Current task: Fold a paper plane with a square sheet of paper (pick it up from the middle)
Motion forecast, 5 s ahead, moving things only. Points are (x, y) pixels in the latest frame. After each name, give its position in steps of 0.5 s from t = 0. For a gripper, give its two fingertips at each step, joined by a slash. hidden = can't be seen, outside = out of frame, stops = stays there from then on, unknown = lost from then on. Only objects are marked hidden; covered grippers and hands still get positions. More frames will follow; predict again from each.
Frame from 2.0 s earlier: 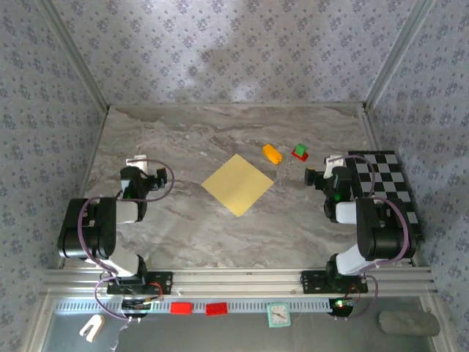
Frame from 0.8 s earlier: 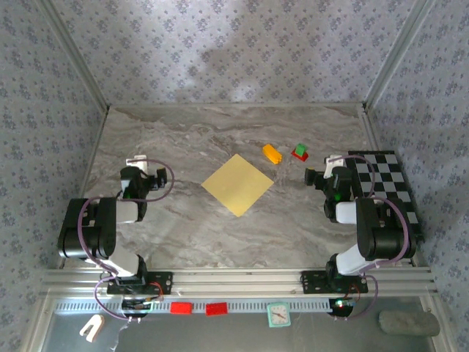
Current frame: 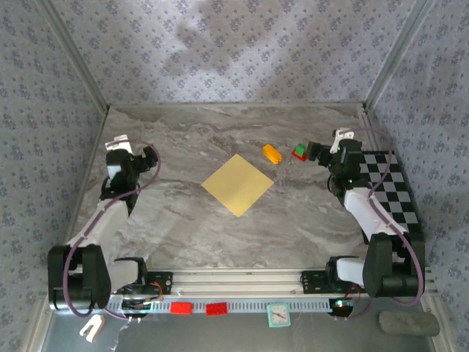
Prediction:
yellow paper sheet: (237, 185) (237, 185) (237, 185) (239, 184) (243, 195) (244, 198) (243, 198) (237, 199) (232, 200) stops
robot's left gripper: (122, 154)/(148, 147) (149, 157)/(168, 146) (164, 166)/(181, 152) (164, 166)/(181, 152) (169, 168)/(188, 155) (180, 178)/(199, 164) (194, 186)/(211, 172) (192, 187)/(210, 172) (201, 187)/(225, 178) (217, 191)/(241, 192) (220, 196)/(244, 199)
robot's right gripper: (314, 144)/(340, 148) (281, 149)/(304, 154) (229, 156)/(246, 155) (226, 166)/(243, 165) (242, 174)/(260, 180) (247, 171)/(263, 179) (247, 184)/(262, 191) (239, 186)/(253, 195) (259, 166)/(278, 180) (282, 170)/(303, 183) (284, 172)/(305, 185)

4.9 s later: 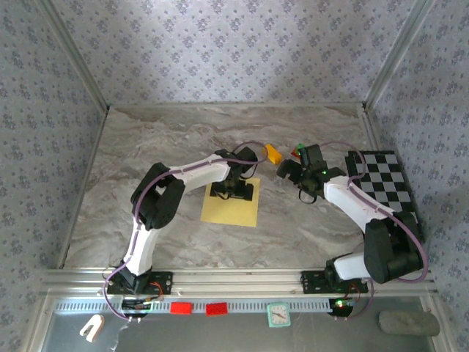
yellow paper sheet: (232, 200) (232, 200) (231, 200) (229, 199) (239, 188) (241, 187) (239, 191) stops
robot's left gripper: (220, 196)/(244, 198) (220, 197)/(243, 199) (220, 197)/(243, 199) (223, 196)/(238, 198) (233, 182)/(239, 181) (236, 186)/(241, 183) (232, 190)/(235, 189) (231, 191)/(234, 190) (221, 193)/(231, 190) stops
robot's right gripper: (284, 171)/(305, 185) (283, 173)/(305, 186) (284, 173)/(305, 186) (284, 173)/(305, 186) (281, 169)/(301, 182) (266, 171)/(278, 179) (250, 186)/(254, 187) (244, 193)/(246, 194) (245, 194)/(247, 195) (243, 190)/(248, 192) (249, 183)/(256, 185)

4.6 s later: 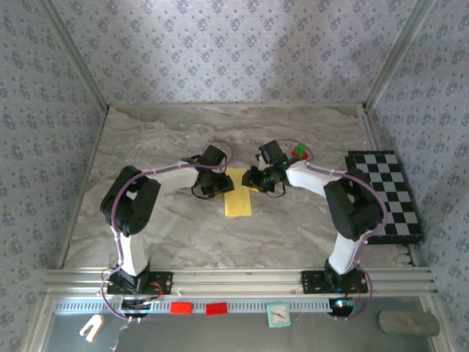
robot's left gripper: (221, 194)/(230, 190) (221, 194)/(229, 191) (221, 194)/(230, 191) (221, 194)/(230, 191) (221, 194)/(230, 191) (220, 183)/(228, 180) (236, 187)/(238, 187) (234, 195)/(235, 194) (231, 196)/(231, 195) (216, 195)/(217, 195) (235, 187)/(236, 187)
robot's right gripper: (244, 185)/(250, 187) (249, 183)/(256, 185) (247, 186)/(254, 188) (242, 189)/(248, 191) (242, 193)/(246, 195) (246, 195)/(248, 195) stops

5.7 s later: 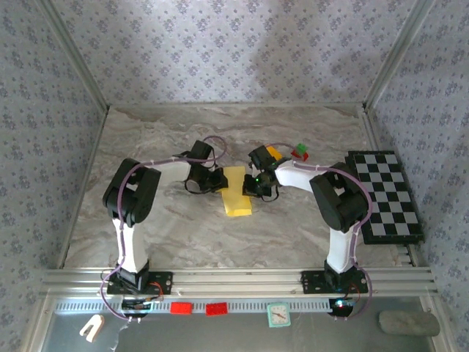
robot's left gripper: (226, 188)/(226, 188) (225, 179)/(226, 179) (230, 185)/(232, 184) (224, 179)/(225, 179) (215, 171)/(216, 170) (228, 172)/(229, 171) (218, 168)/(219, 167) (224, 176)/(225, 175) (229, 186)/(230, 185) (221, 182)/(222, 181) (226, 182)/(227, 181)

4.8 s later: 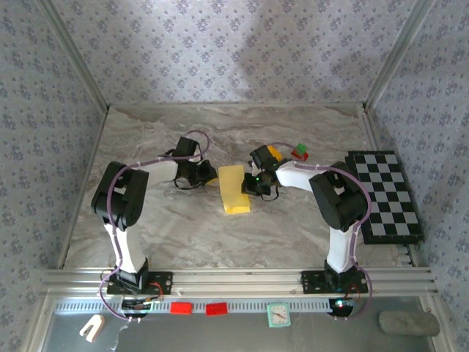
robot's left gripper: (215, 179)/(217, 178) (233, 194)/(234, 193) (228, 198)/(229, 198) (220, 197)/(220, 196) (227, 204)/(228, 203) (217, 204)/(218, 203) (231, 206)/(232, 206) (228, 212)/(229, 211) (217, 213)/(219, 212) (224, 191)/(230, 186) (231, 186)/(236, 181)
robot's right gripper: (247, 196)/(248, 196) (247, 196)/(248, 196) (247, 196)/(248, 196) (247, 196)/(248, 196) (247, 196)/(248, 197) (247, 196)/(248, 196) (247, 196)/(248, 196) (247, 196)/(248, 196) (247, 196)/(248, 196) (245, 187)/(249, 189) (259, 188)/(268, 193)

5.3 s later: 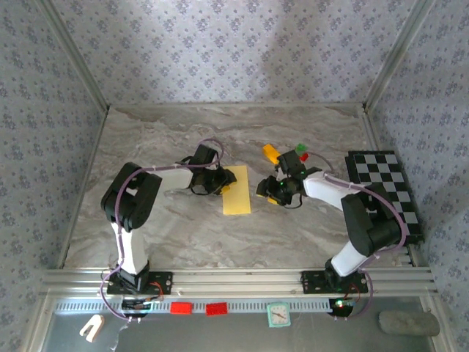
robot's right gripper: (258, 194)/(268, 199) (246, 205)/(255, 210) (245, 208)/(253, 212) (244, 203)/(249, 206) (245, 203)/(249, 205) (250, 208)/(250, 208) (251, 208)/(251, 208) (245, 200)/(245, 200) (238, 197)/(238, 197) (235, 197)/(235, 197) (233, 196)/(233, 196)

